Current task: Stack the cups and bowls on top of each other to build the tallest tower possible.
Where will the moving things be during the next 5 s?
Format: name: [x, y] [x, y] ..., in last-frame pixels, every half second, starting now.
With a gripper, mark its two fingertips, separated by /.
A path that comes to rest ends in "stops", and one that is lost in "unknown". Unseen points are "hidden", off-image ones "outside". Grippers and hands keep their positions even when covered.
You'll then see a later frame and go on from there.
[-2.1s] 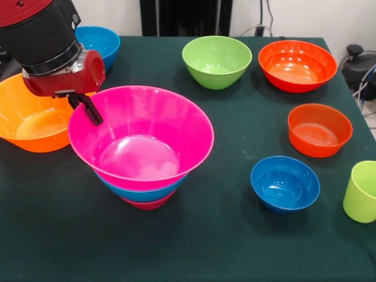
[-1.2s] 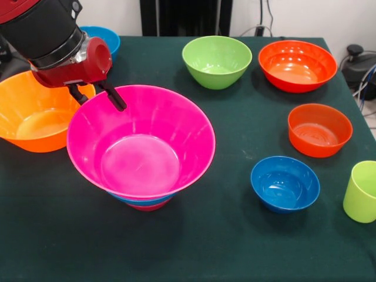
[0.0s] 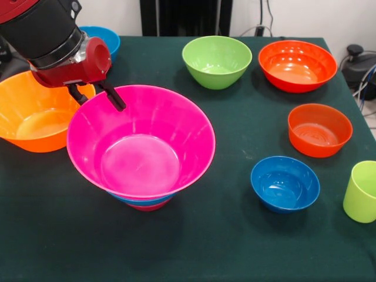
gripper: [119, 109]/[98, 112] [119, 109]/[98, 112] [119, 109]/[98, 112] [117, 104]/[96, 107] [104, 93]/[83, 96] [72, 68]/[51, 71] [97, 19]/[75, 25] outside [200, 17]/[173, 27] [228, 40]/[200, 49] [225, 66]/[199, 73]

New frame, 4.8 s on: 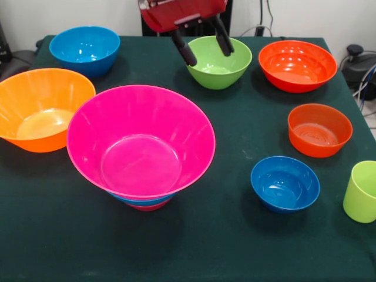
gripper: [227, 54]/[200, 61] [228, 79]/[202, 85] [246, 108]/[221, 114] [262, 125]/[237, 129] [280, 135]/[256, 139] [309, 145]/[283, 149] [316, 153]/[290, 157] [321, 161]/[295, 166] [325, 162]/[299, 167] [330, 162]/[304, 167] [348, 163]/[321, 168]

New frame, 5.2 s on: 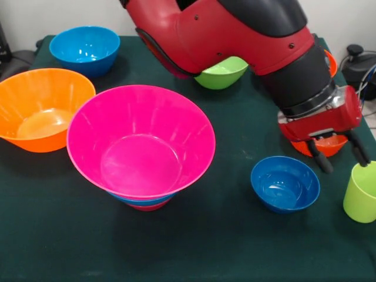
small blue bowl: [285, 184] [285, 184] [282, 185] [269, 190] [255, 196] stops
lime green cup: [365, 192] [365, 192] [364, 190] [353, 188] [332, 193] [334, 196] [335, 198] [339, 198] [348, 199] [351, 203] [339, 211]
gripper: [357, 164]/[329, 169] outside/[358, 169] [365, 180]/[337, 182] [340, 187]/[314, 187] [315, 201]/[290, 199] [315, 203]/[290, 200] [315, 204]/[290, 201] [320, 199]/[296, 196] [328, 192]/[303, 188] [366, 184]/[338, 182] [375, 183]/[344, 183]

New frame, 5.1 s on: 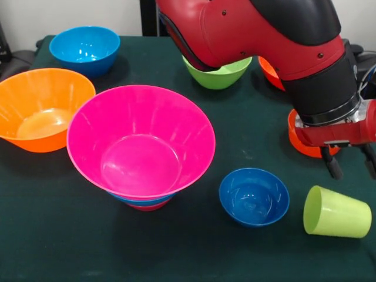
large pink bowl: [141, 142] [141, 142] [141, 142] [141, 142] [141, 142] [141, 142] [141, 142] [142, 141] [143, 140] [143, 140] [154, 135]
small blue bowl: [254, 197] [254, 197] [254, 197] [254, 197] [254, 197] [254, 197] [256, 197] [251, 199] [244, 200] stops
lime green cup: [337, 212] [337, 217] [338, 218] [338, 218] [338, 218] [338, 218] [338, 218] [344, 216] [351, 213] stops
gripper: [375, 178]/[346, 178] outside/[351, 170] [357, 167]/[330, 167] [338, 173]/[312, 172] [335, 190]/[307, 189] [328, 204]/[299, 202] [321, 216]/[295, 213] [336, 219]/[310, 217] [356, 216]/[330, 216] [371, 213]/[344, 213] outside/[357, 212]

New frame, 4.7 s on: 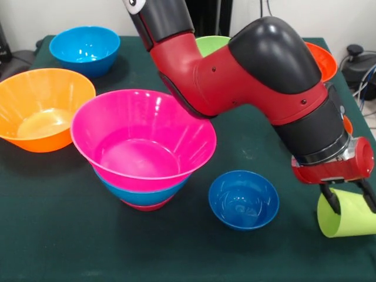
large pink bowl: [143, 140] [162, 132] [189, 125] [202, 121] [202, 121] [202, 121] [202, 120] [202, 120] [195, 126] [154, 117] [147, 116]
large blue bowl: [142, 166] [154, 161] [179, 148] [189, 141] [190, 141] [190, 141] [190, 141] [188, 138] [179, 137] [155, 134] [150, 132]
small crimson bowl: [146, 186] [150, 184] [162, 179] [170, 179] [173, 182] [173, 183] [174, 183] [174, 181] [168, 180] [155, 185] [154, 184]
lime green cup: [351, 213] [354, 210] [360, 209] [363, 208] [364, 208] [364, 207] [362, 201] [348, 198] [312, 202] [310, 208] [302, 174]
gripper: [375, 212]/[348, 212] outside/[360, 211] outside/[367, 209] outside/[370, 208] outside/[371, 208] outside/[370, 208] outside/[368, 197] [372, 184]/[345, 186] [338, 197]/[338, 197] [331, 205]/[331, 205] [335, 180]/[335, 180]

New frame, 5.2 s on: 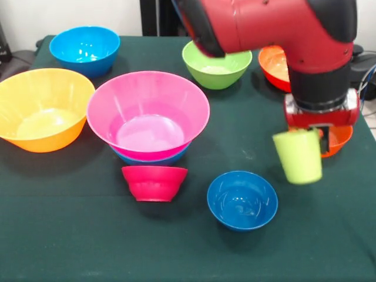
large pink bowl: [148, 116] [144, 115] [129, 113] [114, 116] [108, 124] [101, 137] [96, 145] stops
large blue bowl: [150, 132] [147, 131] [137, 130] [127, 131] [124, 134] [120, 141] [117, 144] stops
small crimson bowl: [154, 183] [155, 183] [155, 183] [153, 183] [147, 183] [145, 185] stops
lime green cup: [298, 156] [253, 134] [208, 113] [188, 95] [180, 95] [179, 89] [191, 76] [202, 69] [205, 67] [187, 56] [117, 45]
gripper: [324, 154]/[324, 154] [271, 135]/[271, 135] [223, 118]/[223, 118] [209, 89]/[209, 89] [204, 96]/[204, 96] [202, 94]/[202, 94] [214, 78]/[214, 78] [227, 72]/[227, 72] [232, 73]/[232, 73] [224, 61]/[224, 61] [152, 51]/[152, 51]

